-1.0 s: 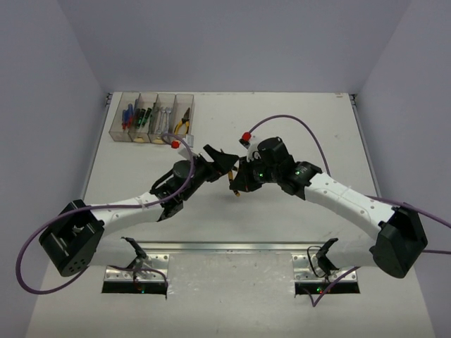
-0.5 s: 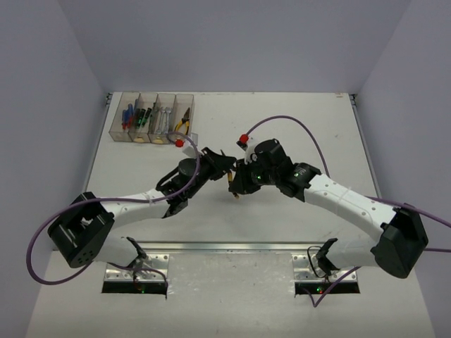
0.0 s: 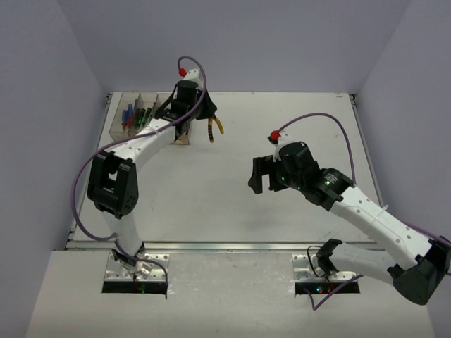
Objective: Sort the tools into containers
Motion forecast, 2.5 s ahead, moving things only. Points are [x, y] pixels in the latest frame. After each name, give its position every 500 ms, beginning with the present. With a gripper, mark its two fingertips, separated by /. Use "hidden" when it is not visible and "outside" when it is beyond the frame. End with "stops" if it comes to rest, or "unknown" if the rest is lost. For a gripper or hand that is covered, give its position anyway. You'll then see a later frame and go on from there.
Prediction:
yellow-handled pliers: [214, 125] [184, 118] [180, 124] stops
robot's left gripper: [213, 107]/[214, 107] [174, 93]/[175, 93] [174, 109]/[190, 112] [162, 93]/[185, 90] [122, 139]/[149, 130] [113, 164]/[140, 157]
robot's right gripper: [249, 183]/[272, 176] [258, 193]/[281, 185] [254, 198]/[276, 189] [252, 194]/[274, 186] [273, 177]/[300, 171] [290, 178]/[319, 173]

